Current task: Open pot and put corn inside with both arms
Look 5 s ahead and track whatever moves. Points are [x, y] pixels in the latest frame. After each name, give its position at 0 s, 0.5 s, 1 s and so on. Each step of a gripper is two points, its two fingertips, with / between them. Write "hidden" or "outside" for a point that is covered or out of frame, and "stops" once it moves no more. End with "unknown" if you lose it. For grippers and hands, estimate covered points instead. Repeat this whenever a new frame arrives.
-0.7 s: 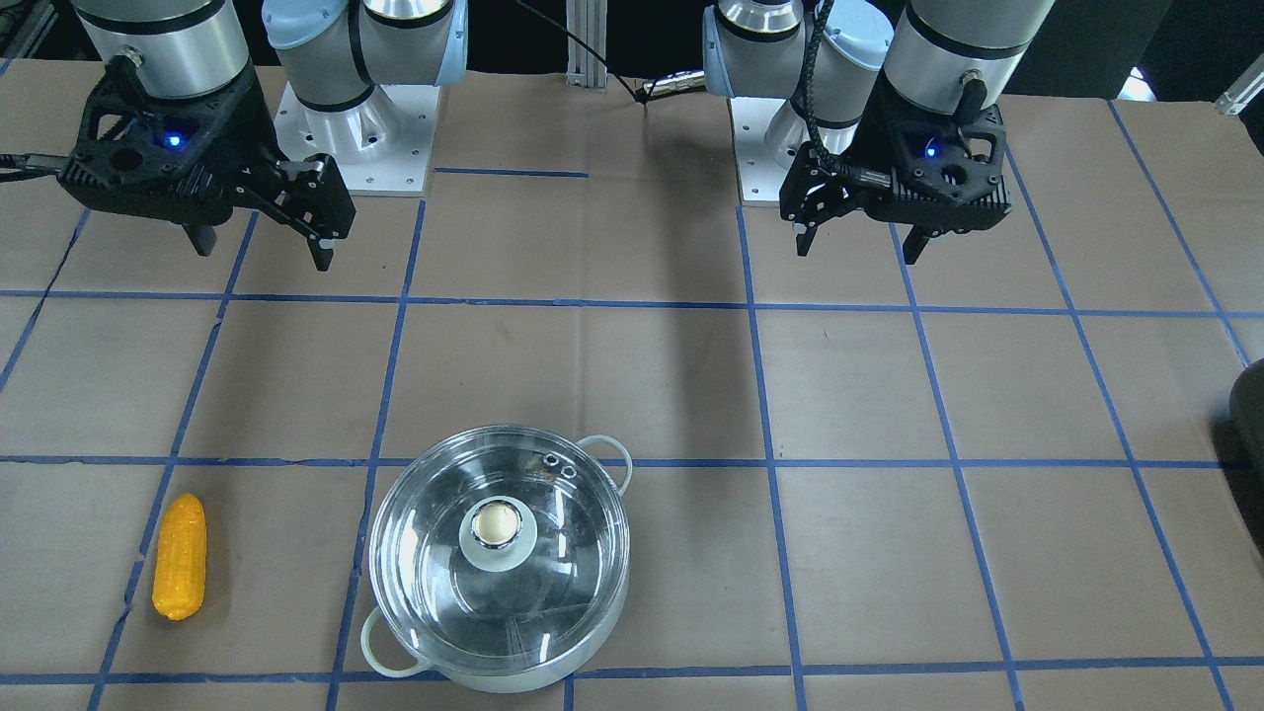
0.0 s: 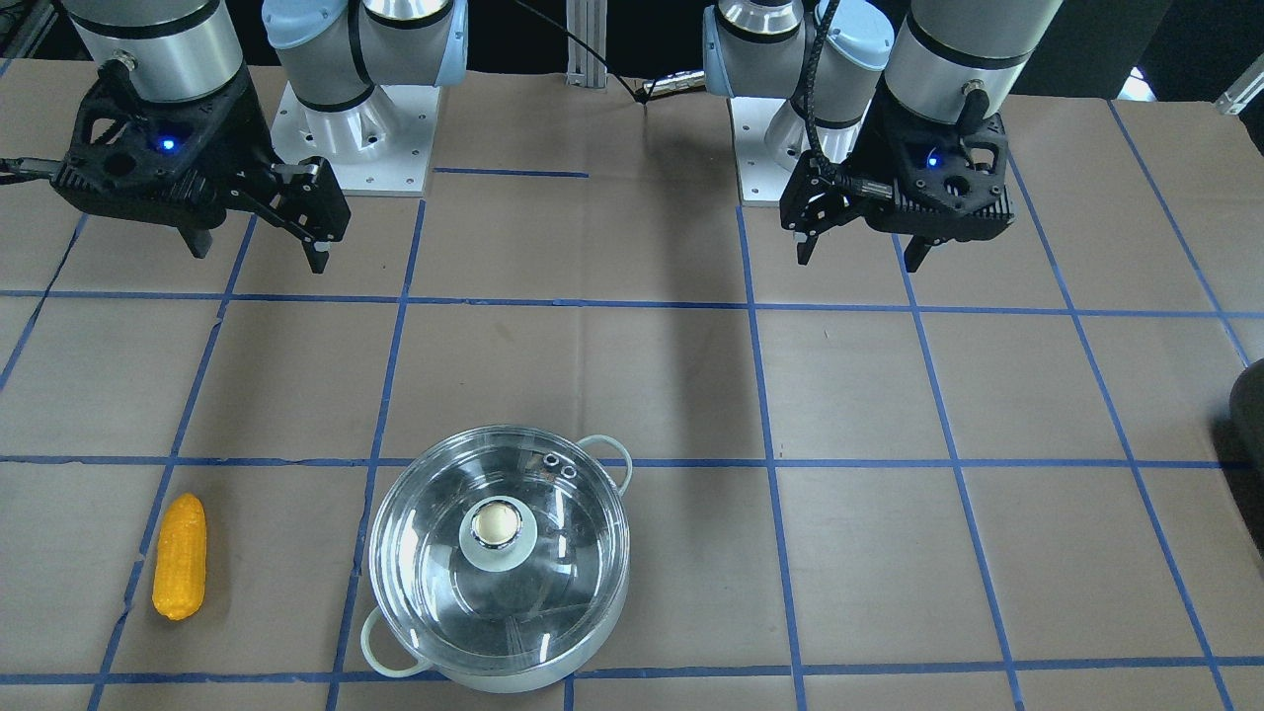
yellow corn cob: [180, 557] [180, 557] [180, 557] [180, 557] [178, 557] [176, 558] [181, 557] [225, 542] [269, 528] [342, 538] [421, 554]
glass pot lid: [498, 545] [498, 545] [498, 545] [498, 545] [498, 545] [498, 545] [522, 543] [666, 531] [810, 519] [849, 534] [868, 553]
robot's left gripper: [900, 266]/[802, 259] [828, 282]/[728, 274] [671, 394]/[567, 391] [572, 482]/[472, 486] [551, 523]/[454, 528] [546, 529]/[459, 535] [526, 531]/[475, 534] [581, 479]/[524, 480] [836, 501]/[784, 504] [941, 553]/[897, 554] [947, 554]/[887, 556]
robot's right gripper: [319, 270]/[212, 256] [224, 287]/[114, 274] [153, 387]/[46, 389] [181, 540]/[86, 549] [228, 569]/[145, 583] [212, 567]/[174, 574] [189, 567]/[152, 574] [155, 516]/[113, 521] [274, 530]/[231, 534] [472, 567]/[432, 570] [525, 561]/[489, 565]

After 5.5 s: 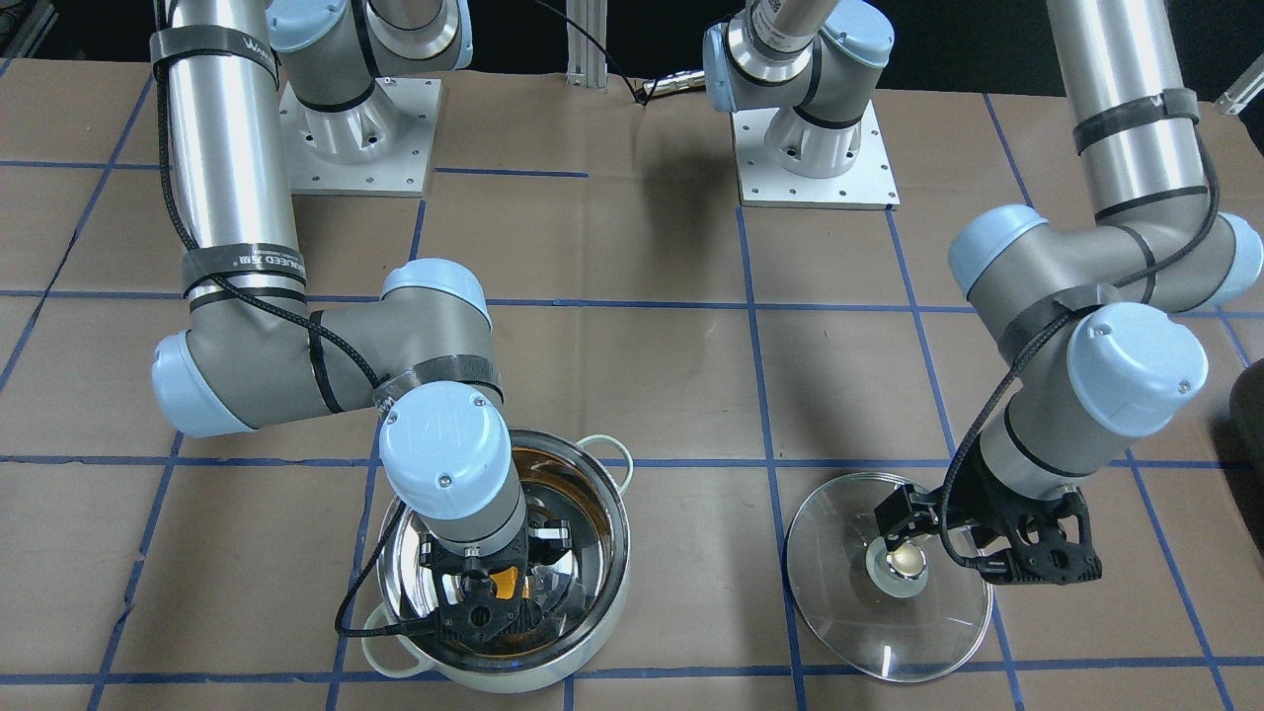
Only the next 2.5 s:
robot's left gripper: [968, 538]/[887, 540] [946, 397]/[850, 390] [928, 322]/[829, 312] [924, 302]/[828, 292] stops
robot's right gripper: [528, 564]/[494, 568] [541, 565]/[468, 569] [507, 483]/[409, 486] [369, 308]/[262, 304] [349, 245]/[246, 239] [346, 243]/[243, 236]

